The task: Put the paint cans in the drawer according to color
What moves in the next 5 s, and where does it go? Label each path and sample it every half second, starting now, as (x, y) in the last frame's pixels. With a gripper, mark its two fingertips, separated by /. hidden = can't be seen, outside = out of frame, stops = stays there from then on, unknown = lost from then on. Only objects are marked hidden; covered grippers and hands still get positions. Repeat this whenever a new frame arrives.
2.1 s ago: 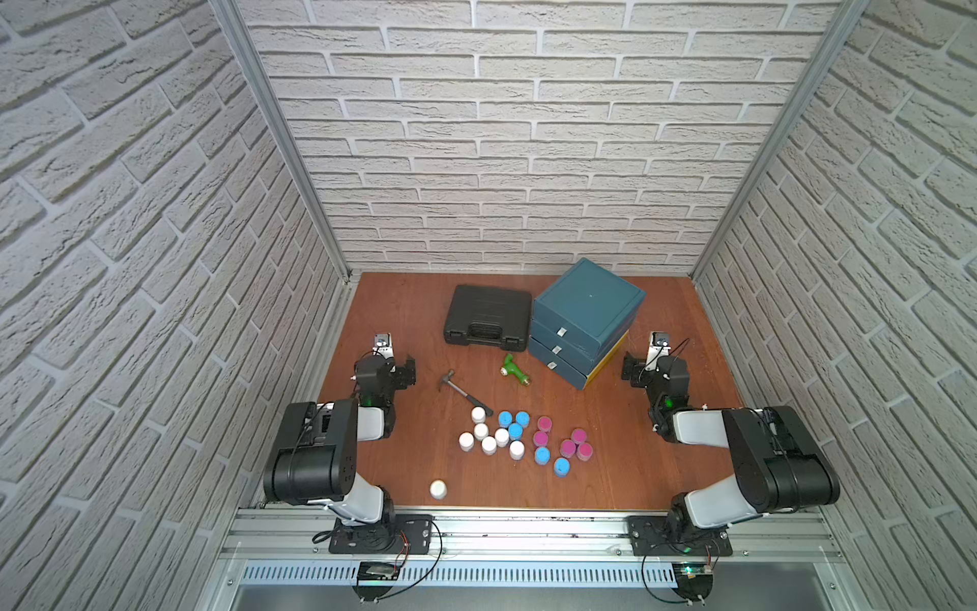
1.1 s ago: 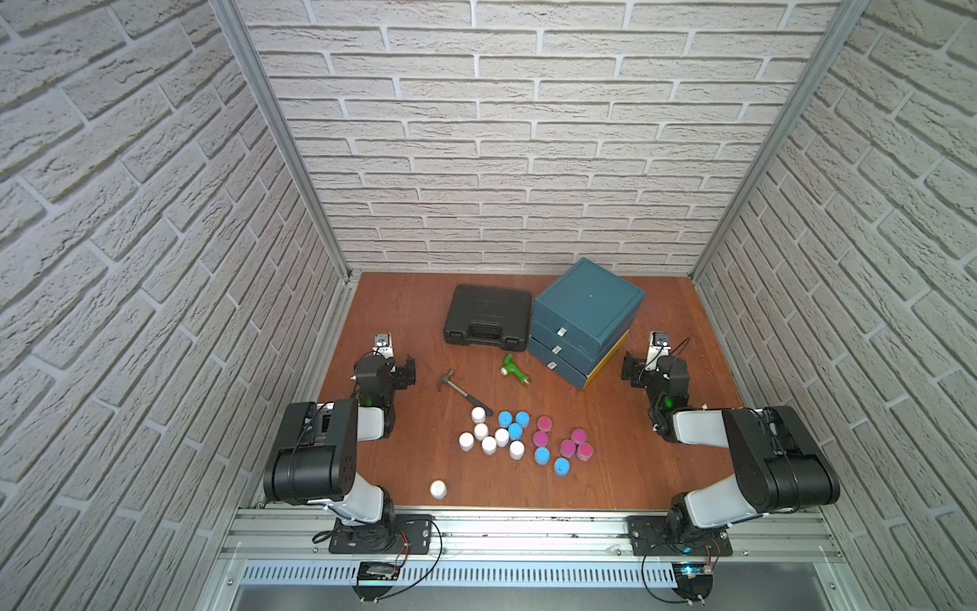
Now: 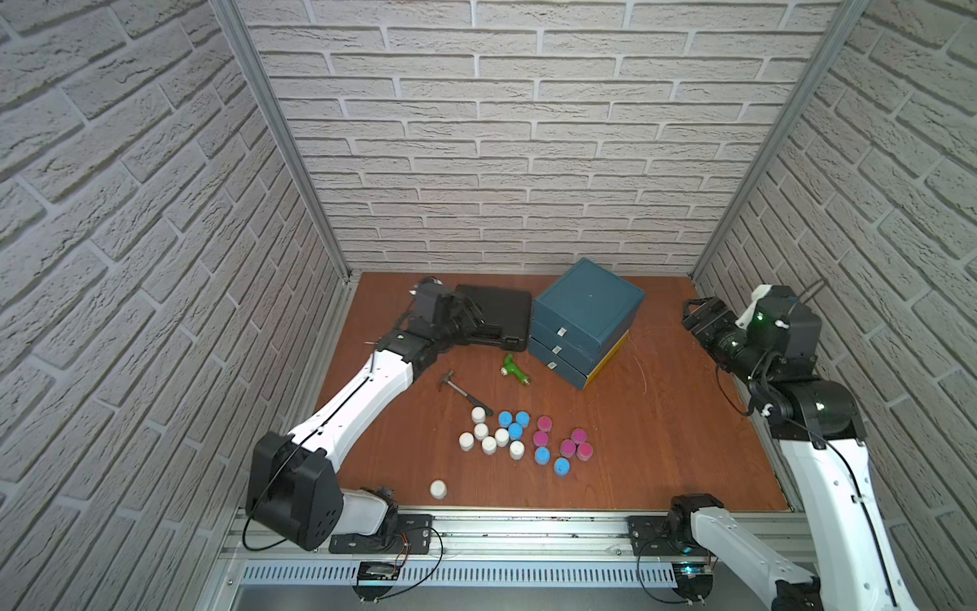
teal drawer: (583, 310) (583, 310) (583, 310) (583, 310) (573, 322) (554, 346) stops
left gripper: (467, 296)/(482, 318) (537, 322)/(547, 336) (554, 324)/(557, 334) (561, 329)/(562, 336) (550, 341)/(552, 347) (528, 364)/(532, 371) (525, 368)/(529, 375) (516, 368)/(521, 379) (484, 372)/(493, 393) (479, 375)/(487, 398) (478, 374)/(485, 397)
right gripper: (684, 319)/(695, 299) (643, 319)/(666, 309) (636, 320)/(660, 309) (635, 322)/(659, 311) (635, 328)/(658, 317) (632, 340)/(655, 327) (624, 359)/(645, 344) (605, 409)/(617, 390) (580, 440)/(587, 420) stops

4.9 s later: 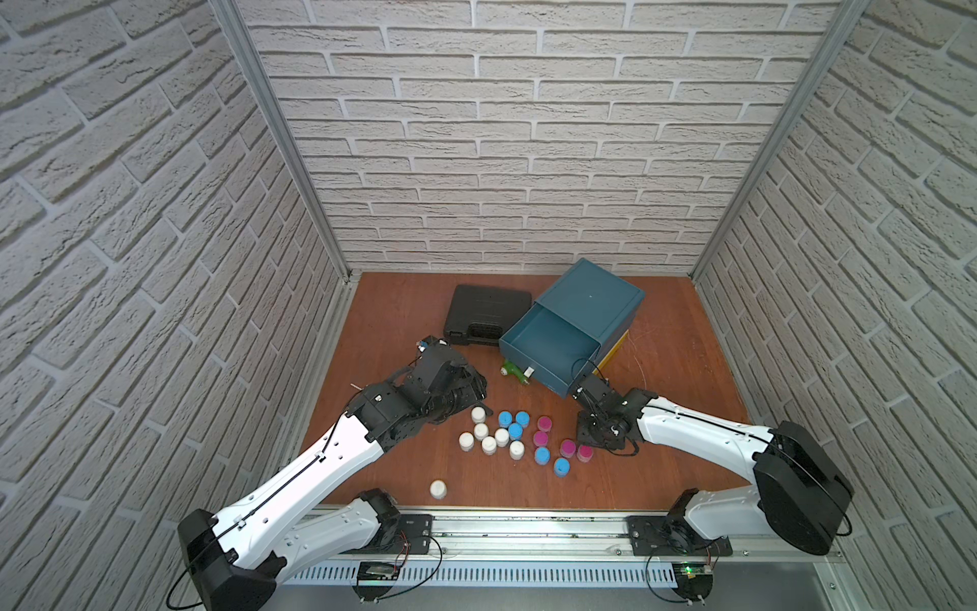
left gripper: (478, 374)/(485, 397) (478, 374)/(485, 397) (476, 376)/(484, 399) (473, 377)/(481, 400) (473, 377)/(481, 400) (474, 377)/(481, 400) (476, 376)/(482, 399) (479, 375)/(482, 400) (473, 377)/(467, 409) (463, 384)/(450, 422) (463, 385)/(451, 423)
right gripper: (577, 440)/(585, 428) (597, 429)/(605, 419) (557, 327)/(568, 321) (516, 338)/(530, 338) (513, 342)/(527, 344) (513, 339)/(530, 341) (524, 328)/(542, 330) (580, 365)/(590, 354) (604, 428)/(610, 408) (587, 450)/(596, 436) (581, 443)/(597, 456)

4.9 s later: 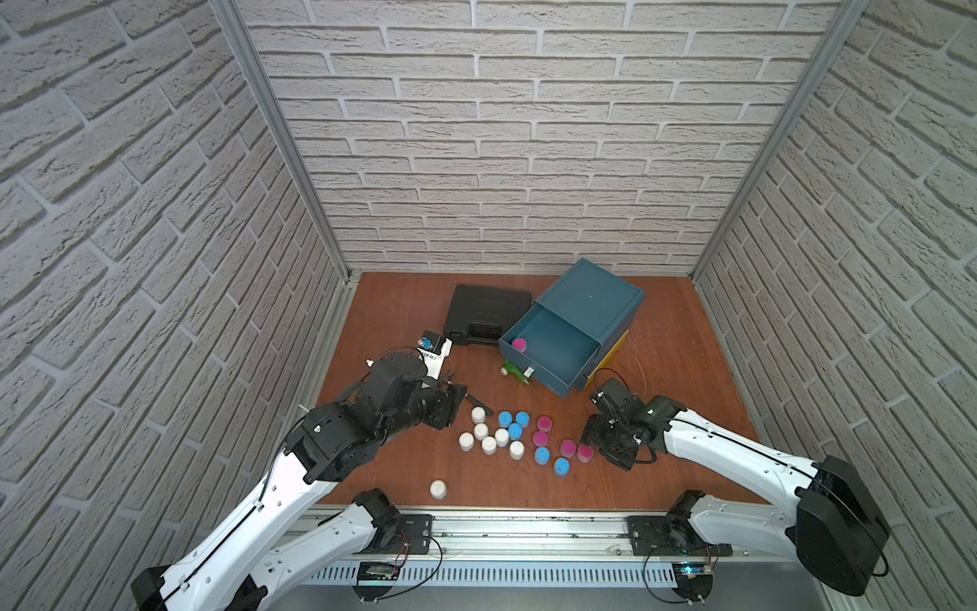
pink paint can: (585, 452) (585, 452) (586, 455) (598, 455) hidden (531, 348) stops
left gripper: (463, 385)/(450, 423) (466, 383)/(453, 422) (469, 382)/(456, 419) (470, 382)/(458, 419) (473, 379)/(461, 415) stops
right gripper: (582, 443)/(597, 455) (579, 445)/(595, 457) (580, 449)/(594, 460) (591, 449)/(605, 460) (585, 345)/(595, 351) (525, 345)/(539, 348) (525, 345)/(541, 348) (525, 345)/(544, 347) (609, 376)/(620, 389) (597, 438)/(611, 452) (574, 440)/(590, 453)

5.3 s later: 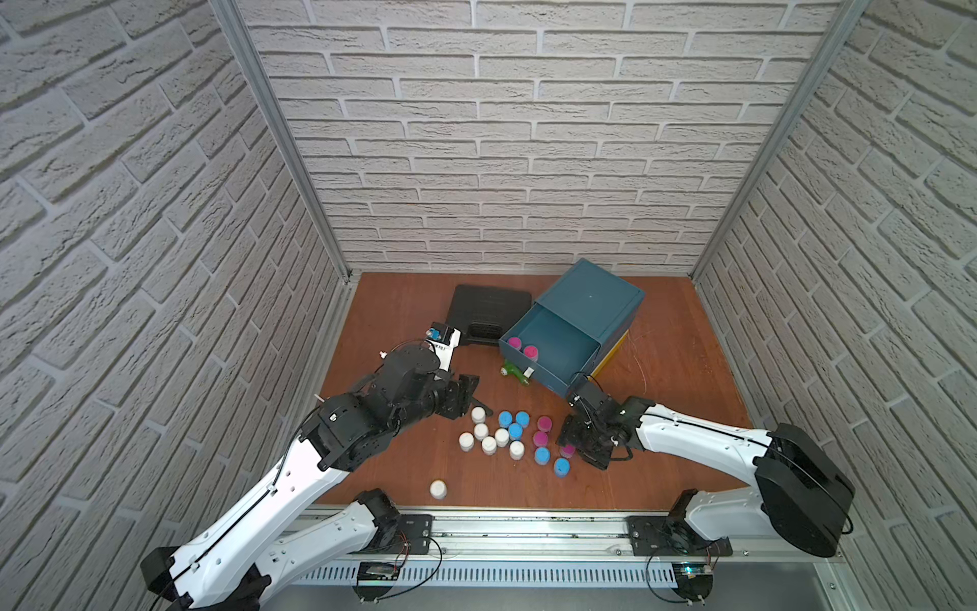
pink paint can: (568, 448) (569, 451) (574, 454) (591, 448) hidden hidden hidden (544, 360) stops
right gripper: (560, 441)/(577, 454) (563, 445)/(577, 455) (568, 448)/(582, 457) (583, 441)/(597, 452) (574, 359)/(587, 366) (549, 346)/(563, 351) (540, 351)/(554, 355) (536, 357)/(551, 359) (539, 347)/(558, 352) (588, 387)/(600, 400) (579, 406)/(590, 421)

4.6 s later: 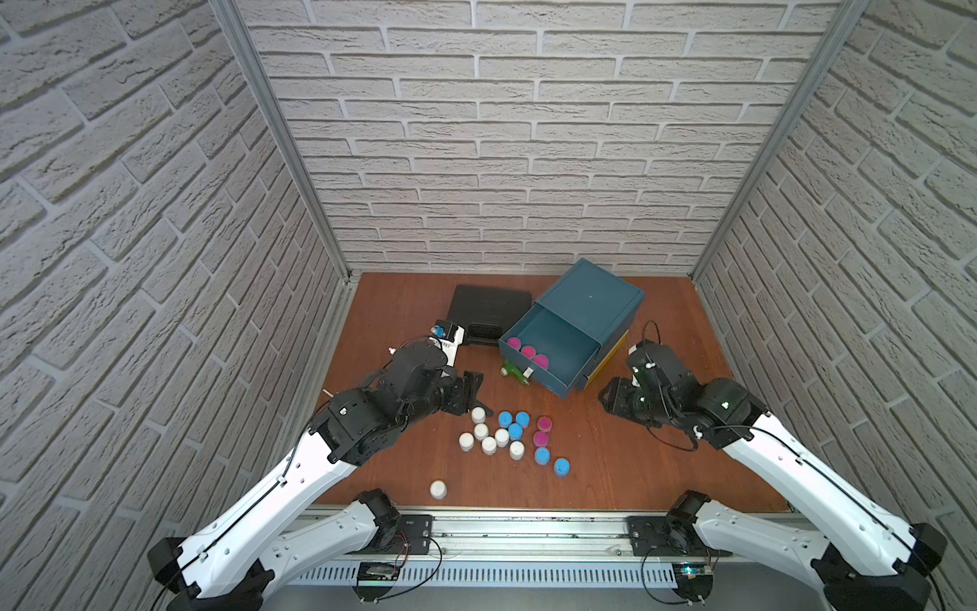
pink paint can: (545, 423) (545, 423) (545, 423) hidden hidden hidden hidden hidden hidden hidden (560, 356)
right gripper: (600, 397)/(611, 412) (573, 408)/(585, 423) (547, 419)/(559, 434) (537, 417)/(551, 432) (539, 422)/(551, 432) (550, 429)/(562, 439) (562, 436)/(573, 446) (572, 440)/(583, 451) (580, 407)/(590, 416) (574, 358)/(586, 364) (553, 354)/(567, 356)

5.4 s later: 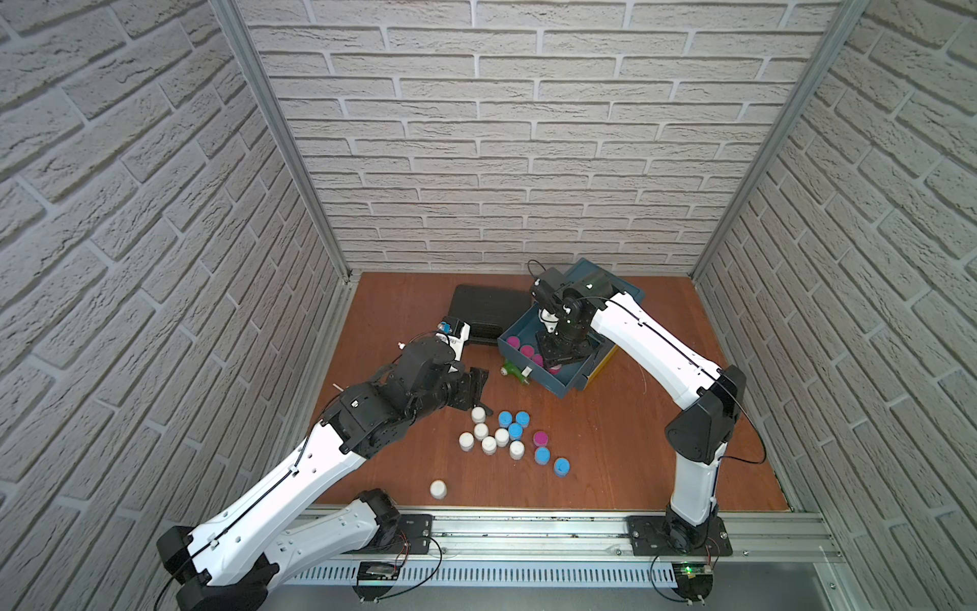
left gripper: (487, 370)/(478, 405) (487, 370)/(478, 405) (487, 370)/(478, 405) (487, 370)/(478, 405) (484, 370)/(473, 405) (476, 370)/(464, 407) (466, 370)/(456, 408) (455, 371)/(448, 409) (443, 373)/(440, 409) (435, 374)/(435, 409) (430, 374)/(432, 409)
right gripper: (547, 362)/(562, 364) (545, 364)/(560, 365) (544, 353)/(563, 355) (572, 384)/(589, 400) (532, 436)/(555, 457) (512, 446)/(532, 463) (516, 444)/(535, 460) (521, 442)/(539, 456) (527, 440)/(544, 451) stops

